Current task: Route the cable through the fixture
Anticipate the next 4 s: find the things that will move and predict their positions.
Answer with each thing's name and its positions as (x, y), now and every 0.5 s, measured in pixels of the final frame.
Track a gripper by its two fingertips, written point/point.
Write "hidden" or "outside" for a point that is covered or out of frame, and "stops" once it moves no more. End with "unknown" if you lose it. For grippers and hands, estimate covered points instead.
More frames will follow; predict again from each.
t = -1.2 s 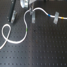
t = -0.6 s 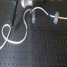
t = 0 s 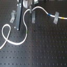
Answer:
white cable with colored bands: (26, 29) (27, 29) (27, 30) (26, 30) (26, 30) (26, 31) (26, 31) (26, 31) (26, 30)
robot gripper: (31, 13)/(31, 11) (31, 12)/(31, 10) (31, 12)/(31, 11) (30, 13)/(30, 11) (30, 14)/(31, 12) (30, 16)/(31, 14) (30, 17)/(31, 15) (29, 16)/(29, 14) (28, 16)/(29, 14)

